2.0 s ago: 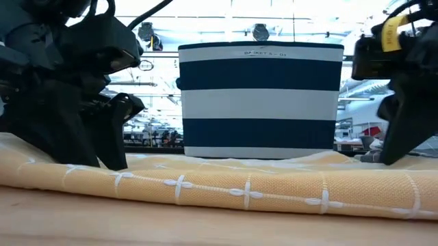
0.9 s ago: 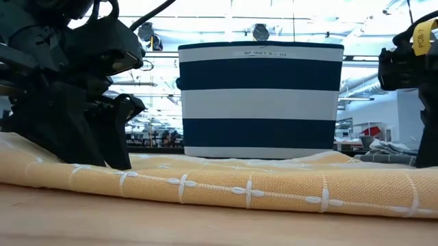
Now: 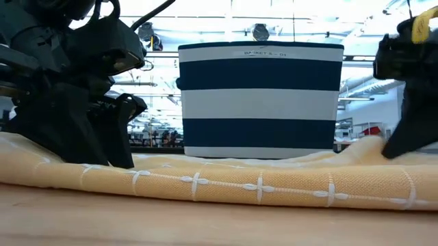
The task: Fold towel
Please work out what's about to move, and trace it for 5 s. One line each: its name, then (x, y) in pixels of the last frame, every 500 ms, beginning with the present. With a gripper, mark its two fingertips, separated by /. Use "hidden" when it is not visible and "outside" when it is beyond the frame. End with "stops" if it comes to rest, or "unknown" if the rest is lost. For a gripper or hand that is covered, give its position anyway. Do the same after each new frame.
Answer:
yellow checked towel: (240, 176) (266, 147) (240, 156) (235, 156) (235, 158) (237, 163) (244, 166) (254, 158) (264, 150) (268, 140) (267, 133)
robot's left gripper: (125, 181)/(99, 187) (140, 171)/(118, 179) (145, 160)/(123, 169) (163, 148)/(151, 159) (162, 157)/(150, 166) (139, 175)/(118, 182) (37, 202)/outside (171, 78)/(153, 76) (223, 76)/(205, 74) (227, 77)/(197, 68) (165, 137)/(141, 133)
robot's right gripper: (386, 155)/(386, 155) (327, 69)/(327, 69) (300, 119)/(300, 119) (287, 122)/(287, 122) (282, 125)/(282, 125) (303, 139)/(303, 139) (351, 135)/(351, 135) (367, 80)/(367, 80) (340, 24)/(340, 24) outside outside

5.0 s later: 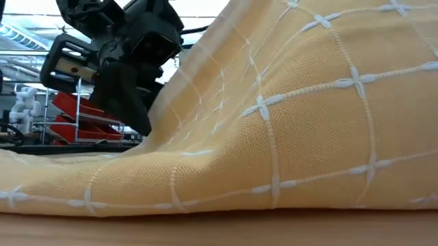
yellow checked towel: (267, 133) (264, 135) (260, 140) (255, 142) (246, 139) (225, 144) (204, 149) (193, 154) (191, 157) (190, 160) (190, 163)
robot's left gripper: (165, 137)/(141, 133) (128, 166)/(113, 164) (116, 165)/(108, 164) (92, 143)/(92, 142) (103, 117)/(102, 117) (93, 111)/(92, 111) (103, 129)/(103, 129) (100, 131)/(100, 131) (108, 132)/(107, 132) (113, 132)/(104, 132) (153, 117)/(139, 113)
robot's right gripper: outside outside (338, 3)/(338, 3) (338, 23)/(338, 23) (315, 49)/(315, 49) (299, 83)/(299, 83) (303, 107)/(303, 107) (298, 118)/(298, 117) (321, 128)/(319, 125) (305, 106)/(300, 107) (267, 143)/(268, 139)

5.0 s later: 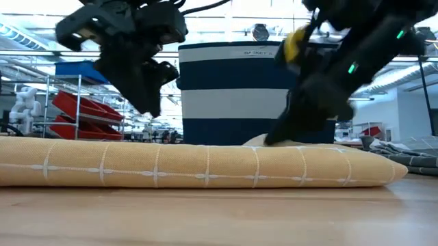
yellow checked towel: (190, 163) (192, 164) (195, 166) (201, 170) (205, 168) (213, 166) (212, 165) (209, 165) (205, 165) (217, 164) (218, 165)
robot's left gripper: (153, 117)/(139, 113) (168, 118)/(154, 113) (172, 146)/(148, 142) (167, 198)/(140, 206) (204, 177)/(185, 183) (247, 131)/(238, 137) (190, 163)/(172, 172) (170, 160)/(147, 168) (177, 147)/(149, 149) (208, 115)/(190, 116) (167, 146)/(149, 154)
robot's right gripper: (267, 143)/(268, 139) (263, 134)/(264, 132) (285, 118)/(273, 122) (291, 162)/(277, 160) (329, 195)/(314, 187) (350, 133)/(337, 131) (303, 87)/(290, 94) (342, 157)/(330, 158) (350, 178)/(342, 171) (342, 154)/(337, 147) (264, 76)/(258, 83)

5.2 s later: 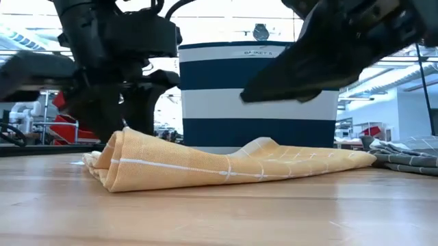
yellow checked towel: (218, 165) (218, 166) (218, 166) (218, 167) (218, 168) (222, 172) (258, 177) (301, 174) stops
robot's left gripper: (148, 154)/(127, 161) (164, 139)/(137, 140) (165, 137)/(134, 135) (192, 138)/(163, 138) (202, 142)/(186, 151) (190, 144)/(175, 154) (182, 150)/(164, 159) (200, 136)/(177, 144) (195, 132)/(160, 142) (197, 149)/(140, 169) (206, 167)/(151, 192)
robot's right gripper: (248, 90)/(243, 98) (229, 81)/(221, 94) (222, 84)/(217, 96) (246, 109)/(236, 118) (224, 126)/(220, 132) (208, 193)/(203, 190) (401, 205)/(348, 196) (407, 116)/(364, 120) outside/(377, 104) outside/(395, 162) outside/(386, 158)

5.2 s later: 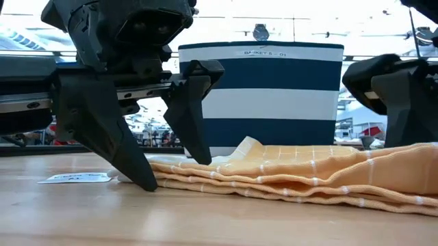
yellow checked towel: (301, 174) (295, 161) (287, 130) (290, 127) (292, 125) (292, 124) (290, 124) (291, 122) (280, 109) (253, 90) (253, 98)
robot's left gripper: (208, 166)/(154, 191) (209, 166)/(158, 190) (215, 162)/(171, 188) (216, 154)/(186, 181) (202, 141)/(191, 155) (196, 125)/(187, 140) (190, 120)/(180, 136) (189, 111)/(180, 127) (166, 128)/(165, 130) outside (145, 26)/(143, 25)
robot's right gripper: outside/(386, 185) (379, 183)/(375, 182) (338, 87)/(338, 87) (341, 72)/(341, 72) (359, 83)/(359, 83) (364, 84)/(364, 84) (364, 84)/(364, 84) (364, 84)/(364, 84) (386, 49)/(386, 49) outside outside

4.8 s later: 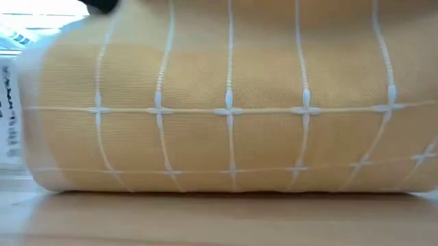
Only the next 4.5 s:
yellow checked towel: (243, 92) (267, 104) (277, 109) (260, 121) (251, 125) (233, 136) (228, 144) (226, 154) stops
robot's left gripper: (119, 6)/(117, 6) (179, 47)/(178, 47) (218, 62)/(218, 62) (209, 91)/(209, 92) (207, 92)/(207, 92) (196, 104)/(196, 104) (197, 113)/(197, 114) (197, 120)/(201, 127) (209, 120)/(210, 126) (206, 115)/(202, 122)
robot's right gripper: outside (374, 10)/(374, 10) outside (306, 61)/(305, 61) (303, 66)/(303, 67) (329, 65)/(328, 69) (342, 54)/(336, 62) (356, 60)/(345, 68) (314, 104)/(313, 98) (261, 121)/(264, 112)

